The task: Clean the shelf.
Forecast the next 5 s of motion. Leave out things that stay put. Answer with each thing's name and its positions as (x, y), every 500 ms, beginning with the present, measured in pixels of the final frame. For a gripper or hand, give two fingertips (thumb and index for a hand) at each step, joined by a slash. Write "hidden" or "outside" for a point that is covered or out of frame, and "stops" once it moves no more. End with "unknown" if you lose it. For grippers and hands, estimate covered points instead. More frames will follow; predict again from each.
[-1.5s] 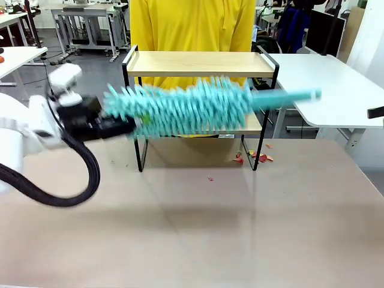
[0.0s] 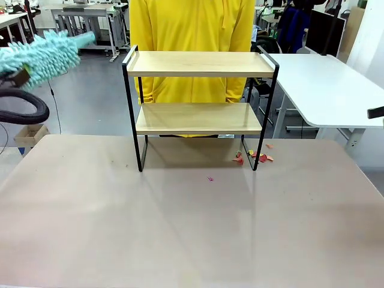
turquoise microfiber duster: (40, 60) (41, 77) (42, 81) (43, 80) (44, 80) (46, 79) (55, 85) (60, 84) (70, 88) (95, 106) hidden
human hand: outside outside outside (62, 55)/(79, 77) (70, 62)/(82, 77) (73, 61)/(85, 76) (80, 64)/(90, 79) (85, 65)/(94, 79) (91, 69)/(100, 82) (97, 85)/(103, 92) outside
robot's left gripper: (26, 62)/(21, 62) (33, 85)/(28, 85) (33, 86)/(28, 86) (33, 86)/(28, 86) (33, 87)/(28, 86) (39, 79)/(14, 78) outside outside stops

